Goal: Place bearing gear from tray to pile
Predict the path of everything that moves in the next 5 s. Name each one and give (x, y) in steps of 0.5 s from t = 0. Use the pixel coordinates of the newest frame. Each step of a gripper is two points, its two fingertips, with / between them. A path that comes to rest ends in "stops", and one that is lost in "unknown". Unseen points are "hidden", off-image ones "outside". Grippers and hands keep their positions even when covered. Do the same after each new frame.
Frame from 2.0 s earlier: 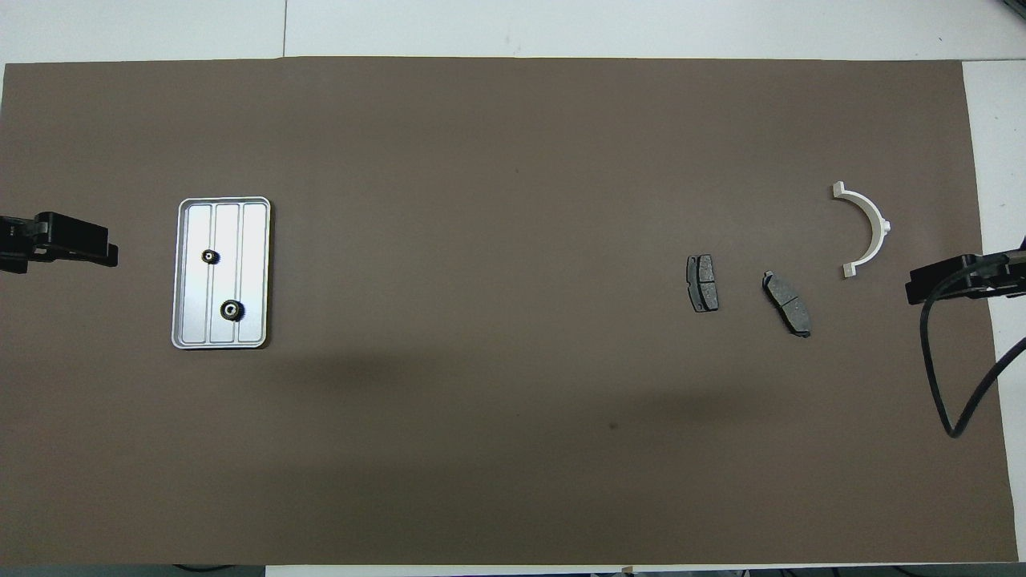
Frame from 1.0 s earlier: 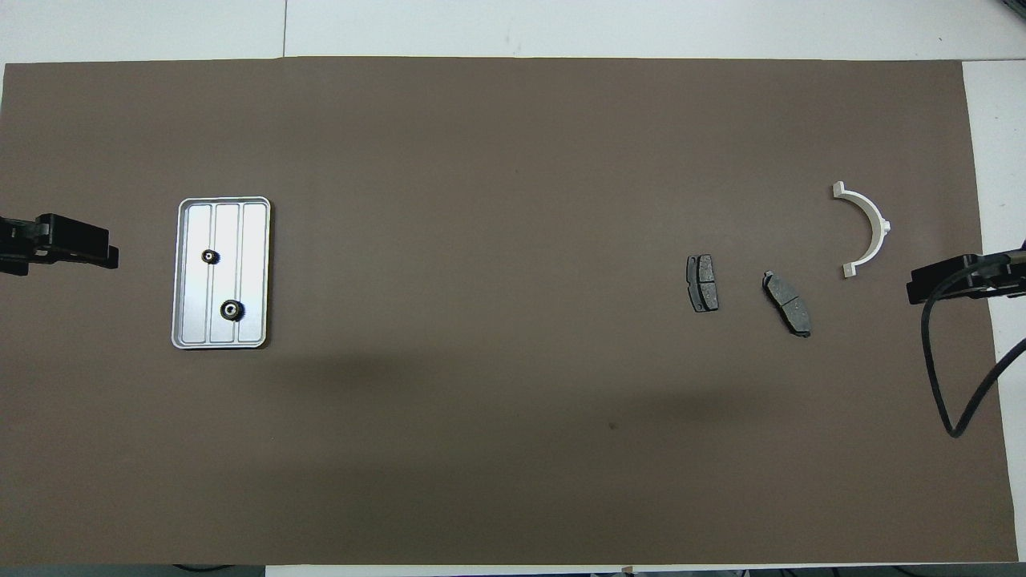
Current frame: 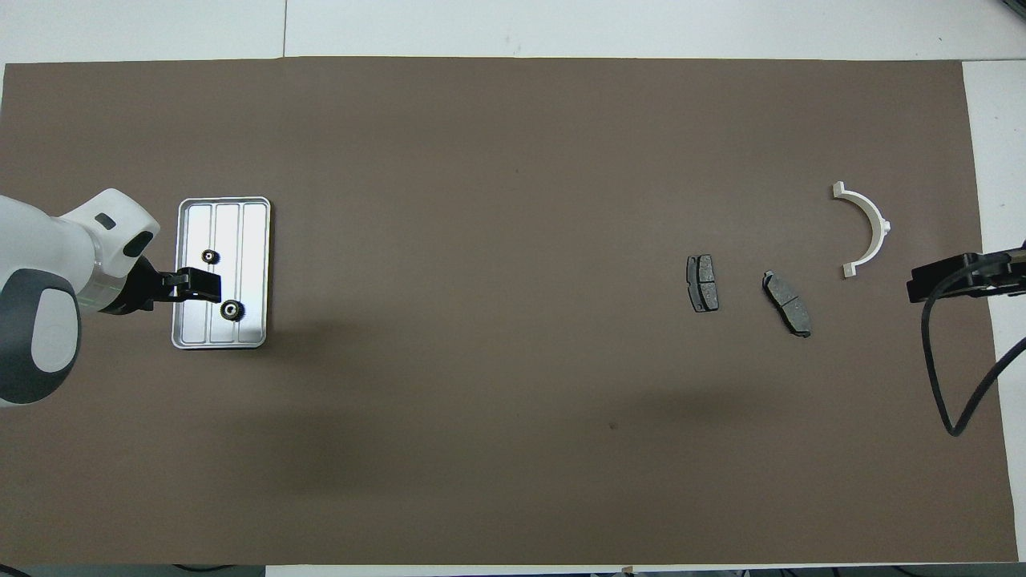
large black bearing gear: (232, 309) (232, 309) (232, 309) (232, 309) (232, 309) (232, 309) (228, 301) (233, 271) (322, 262) hidden hidden
robot's left gripper: (217, 294)/(154, 302) (243, 288)/(191, 300) (248, 290)/(201, 301) (250, 297)/(205, 307) (251, 300)/(206, 310) (247, 303)/(214, 310) (242, 303)/(221, 307) (236, 265)/(214, 270) (340, 253)/(319, 261) (484, 277)/(464, 287) (527, 279)/(508, 288)

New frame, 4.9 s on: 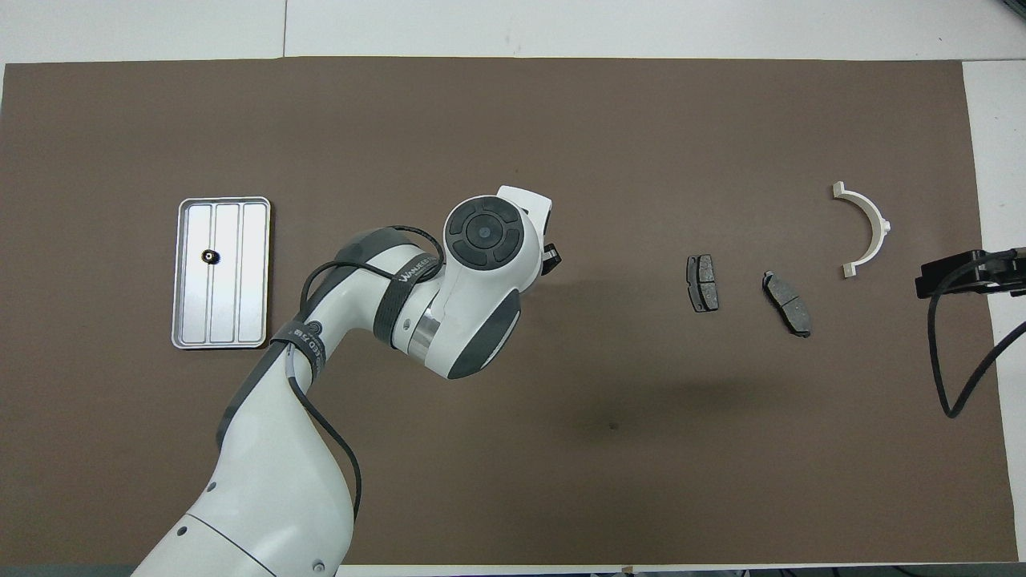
robot's left gripper: (526, 275)/(507, 285) (531, 295)/(513, 304) (527, 299)/(509, 309) (529, 299)/(504, 313) (512, 274)/(466, 306) (437, 255)/(384, 280) (310, 250)/(251, 262) (260, 250)/(208, 254) (236, 246)/(189, 248) (220, 251)/(178, 253) (222, 252)/(185, 254)
robot's right gripper: (1014, 285)/(925, 287) (1007, 280)/(920, 282) (1000, 278)/(914, 280) (992, 278)/(908, 280) (981, 269)/(898, 272) (899, 198)/(826, 201) (726, 189)/(657, 189) (605, 244)/(539, 238) (538, 276)/(475, 270) (544, 295)/(486, 293) (545, 304)/(489, 303)

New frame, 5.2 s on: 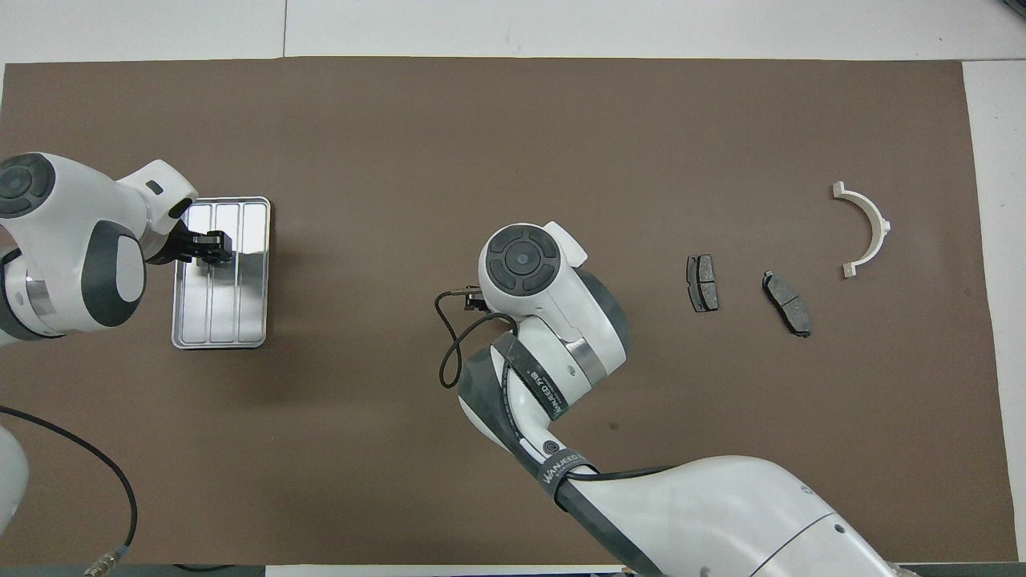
small black bearing gear: (210, 256) (210, 256) (210, 256) (210, 256) (210, 256) (213, 256) (257, 244) (348, 255) hidden hidden hidden
robot's left gripper: (223, 252)/(187, 254) (225, 253)/(191, 255) (224, 253)/(194, 254) (223, 253)/(196, 254) (216, 253)/(201, 254) (217, 252)/(202, 252) (267, 241)/(252, 244) (392, 256)/(377, 262) (531, 286)/(517, 293) (544, 290)/(530, 297) (544, 292)/(532, 299)
robot's right gripper: (546, 306)/(490, 305) (547, 309)/(492, 308) (548, 309)/(492, 308) (547, 309)/(492, 308) (545, 309)/(494, 308) (530, 310)/(509, 309) (536, 301)/(516, 300) (656, 223)/(633, 223) (801, 192)/(778, 197) (811, 197)/(790, 203) (808, 210)/(789, 215)

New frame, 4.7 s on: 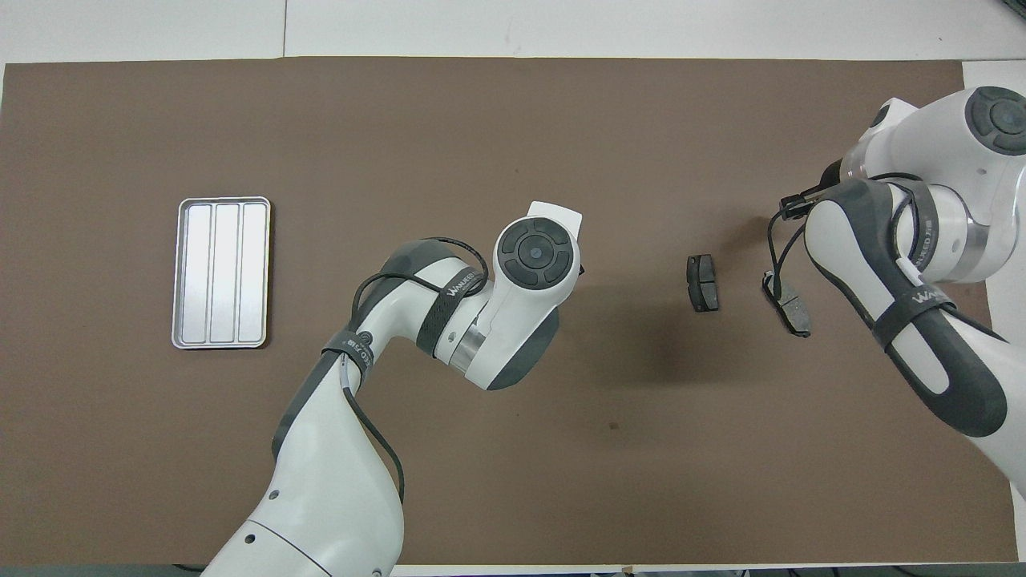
robot's left gripper: (544, 287)/(531, 294) (543, 294)/(530, 302) (542, 294)/(528, 303) (551, 282)/(512, 307) (486, 227)/(438, 266) (317, 208)/(253, 246) (164, 247)/(84, 273) (146, 265)/(65, 283) (130, 265)/(49, 285) (117, 268)/(36, 288) (110, 269)/(29, 288)
robot's right gripper: (806, 206)/(786, 212) (808, 213)/(789, 219) (804, 218)/(785, 223) (806, 219)/(778, 228) (818, 206)/(767, 217) (738, 221)/(682, 224) (628, 263)/(570, 258) (572, 278)/(516, 271) (558, 287)/(506, 280) (560, 298)/(509, 293) (564, 304)/(513, 300)

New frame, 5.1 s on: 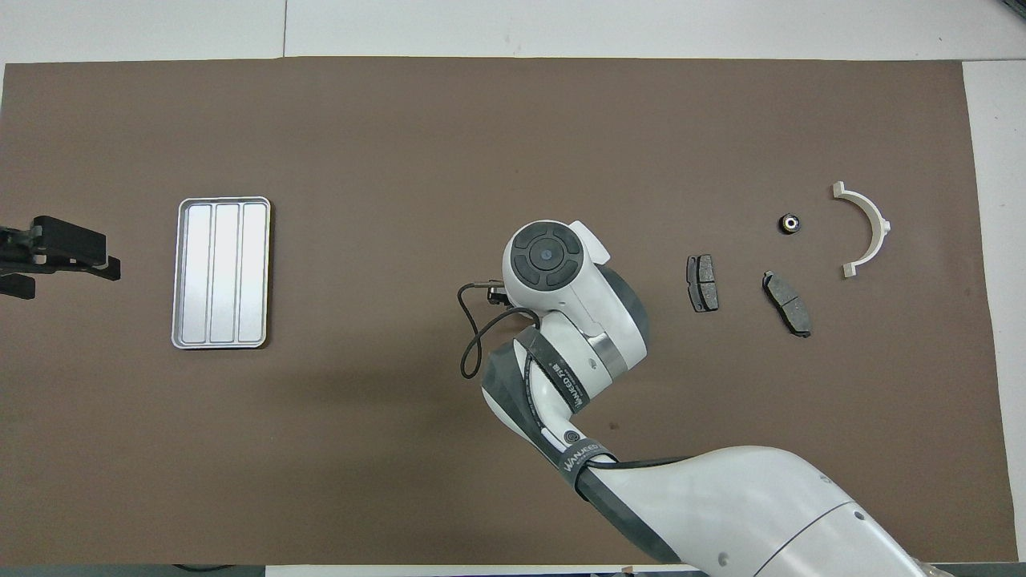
robot's left gripper: (110, 269)/(29, 287) (110, 269)/(28, 287) (109, 269)/(27, 286) (101, 266)/(14, 279) (117, 257)/(32, 269) (122, 258)/(38, 269) stops
robot's right gripper: (561, 304)/(516, 301) (560, 307)/(517, 304) (545, 306)/(531, 305) (621, 255)/(606, 256) (747, 205)/(733, 209) (759, 208)/(746, 212) (751, 222)/(738, 226) (751, 228)/(733, 234) (784, 211)/(729, 226) (853, 198)/(782, 213) (970, 226)/(877, 244)

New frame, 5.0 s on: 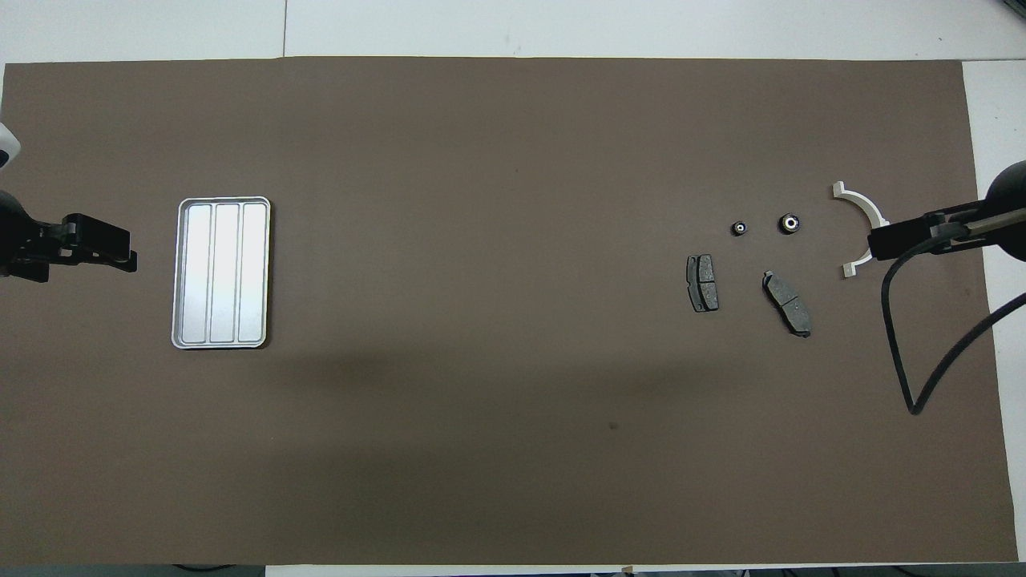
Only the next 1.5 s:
robot's right gripper: (971, 226)/(878, 244) (972, 246)/(882, 260) (977, 253)/(888, 265) (986, 256)/(896, 267)

